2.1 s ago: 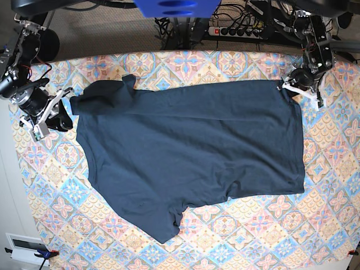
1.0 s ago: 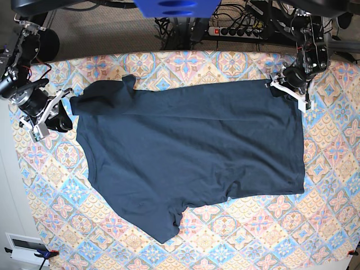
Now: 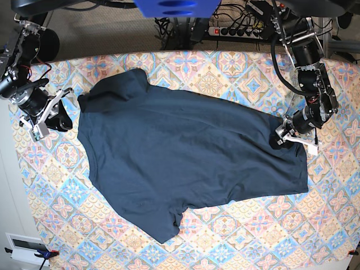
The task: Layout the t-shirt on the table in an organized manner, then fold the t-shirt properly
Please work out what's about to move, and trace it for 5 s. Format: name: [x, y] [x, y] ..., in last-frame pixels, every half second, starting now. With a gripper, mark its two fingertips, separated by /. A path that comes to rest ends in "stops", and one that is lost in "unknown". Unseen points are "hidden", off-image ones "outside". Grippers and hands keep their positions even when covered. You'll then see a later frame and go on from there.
robot's left gripper: [283, 134]/[274, 142] [297, 113]/[274, 120] [288, 117]/[275, 124] [262, 136]/[253, 139] [255, 114]/[255, 114] [271, 126]/[268, 130] [285, 129]/[280, 141] [301, 112]/[289, 121] [291, 125]/[275, 132] [295, 122]/[279, 129] [269, 125]/[265, 125]
robot's right gripper: [72, 120]/[68, 122] [72, 120]/[69, 122] [72, 120]/[69, 122] [72, 116]/[69, 118] [72, 119]/[69, 120] [73, 117]/[70, 119] [73, 111]/[70, 113] [73, 112]/[70, 114] [73, 112]/[70, 114] [73, 112]/[70, 114] [67, 114]/[64, 116]

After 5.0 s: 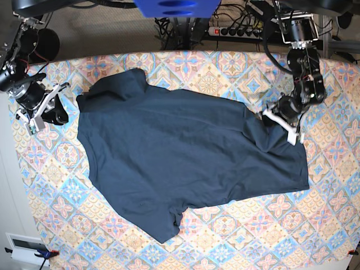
dark blue t-shirt: [181, 151] [187, 148] [192, 142] [192, 142] [192, 142] [192, 142] [192, 142] [191, 139] [190, 132] [188, 136] [188, 147]
robot's left gripper: [269, 125]/[265, 125] [299, 98]/[298, 98] [303, 84]/[302, 84] [301, 84]/[300, 84] [301, 84]/[300, 85] [301, 84]/[300, 85] [301, 84]/[300, 85] [301, 85]/[300, 85] [296, 62]/[295, 62] [295, 73]/[294, 73] [289, 96]/[289, 96]
robot's right gripper: [67, 114]/[64, 116] [69, 113]/[66, 115] [95, 85]/[88, 91] [97, 76]/[89, 81] [98, 76]/[91, 80] [102, 80]/[95, 84] [116, 94]/[109, 99] [98, 80]/[97, 80] [85, 58]/[85, 59] [71, 70]/[70, 70] [69, 112]/[68, 112]

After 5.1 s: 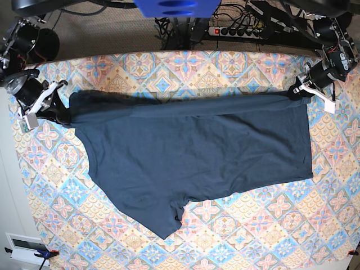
dark blue t-shirt: [188, 150] [194, 150] [195, 151] [194, 152] [194, 154] [194, 154] [194, 154] [194, 154] [195, 153] [202, 151] [205, 148]
robot's left gripper: [290, 96]/[289, 97] [314, 99]/[314, 99] [302, 107]/[302, 107] [295, 120]/[295, 120] [296, 117]/[296, 118] [308, 111]/[298, 117] [302, 93]/[291, 101] [297, 98]/[286, 106] [284, 107]/[284, 108] [298, 107]/[298, 108] [300, 104]/[300, 104]
robot's right gripper: [71, 114]/[70, 115] [97, 128]/[96, 129] [102, 124]/[101, 125] [95, 149]/[94, 149] [94, 137]/[93, 138] [92, 114]/[85, 117] [92, 104]/[85, 107] [93, 104]/[86, 107] [93, 103]/[86, 106] [95, 89]/[88, 92] [100, 82]/[91, 85]

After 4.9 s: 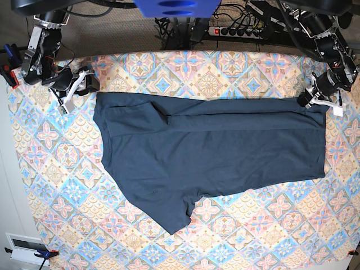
dark blue t-shirt: [205, 148] [205, 148] [205, 148] [200, 138] [199, 125] [199, 119] stops
robot's left gripper: [300, 104]/[300, 104] [300, 104]/[300, 104] [300, 102]/[299, 102] [301, 94]/[300, 94] [302, 77]/[301, 77] [303, 68]/[298, 70] [336, 91]/[331, 97] [340, 126]/[334, 134] [333, 152]/[326, 159] [319, 153]/[311, 159] [314, 155]/[313, 156]
robot's right gripper: [98, 82]/[89, 85] [105, 90]/[96, 93] [110, 99]/[102, 101] [94, 86]/[94, 86] [87, 69]/[87, 69] [89, 66]/[85, 67] [77, 73]/[70, 75] [83, 134]/[75, 138] [88, 137]/[81, 140] [88, 139]/[81, 142] [88, 146]/[80, 149]

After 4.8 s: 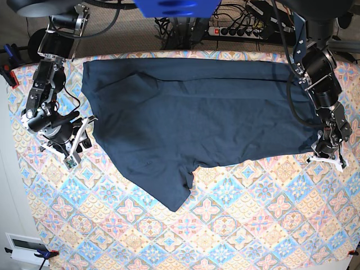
dark blue t-shirt: [199, 118] [198, 118] [198, 118] [197, 118] [197, 118] [197, 118] [196, 118] [193, 119] [184, 112] [178, 105] [173, 102]
robot's left gripper: [314, 155]/[313, 155] [313, 150]/[312, 151] [315, 150]/[315, 150] [314, 144]/[313, 144] [314, 144]/[313, 145] [313, 144]/[313, 145] [314, 145]/[313, 146] [315, 164]/[314, 164] [316, 158]/[316, 159] [311, 136]/[310, 136] [298, 126]/[297, 126]
robot's right gripper: [88, 139]/[81, 142] [99, 146]/[92, 149] [118, 163]/[112, 167] [124, 168]/[118, 172] [121, 183]/[111, 188] [124, 163]/[117, 168] [126, 168]/[125, 168] [110, 165]/[109, 165] [86, 151]/[86, 152] [78, 131]/[78, 131] [74, 116]/[74, 116]

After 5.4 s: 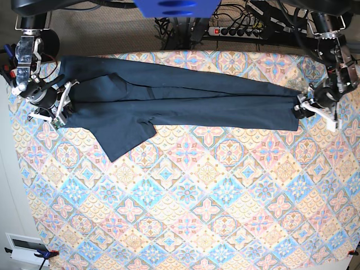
robot's left gripper: [303, 111]/[293, 114] [313, 116]/[304, 124] [313, 116]/[305, 122] [313, 116]/[305, 122] [313, 116]/[305, 122] [315, 115]/[305, 121] [316, 116]/[307, 122] [316, 114]/[305, 120] [315, 115]/[305, 120] [316, 117]/[305, 122] [314, 115]/[303, 119]
robot's right gripper: [71, 106]/[65, 110] [82, 137]/[72, 144] [106, 145]/[98, 150] [107, 140]/[99, 144] [107, 142]/[107, 142] [106, 123]/[105, 124] [100, 82]/[100, 83] [91, 100]/[88, 102] [119, 119]/[116, 121] [139, 102]/[136, 105] [130, 96]/[128, 99]

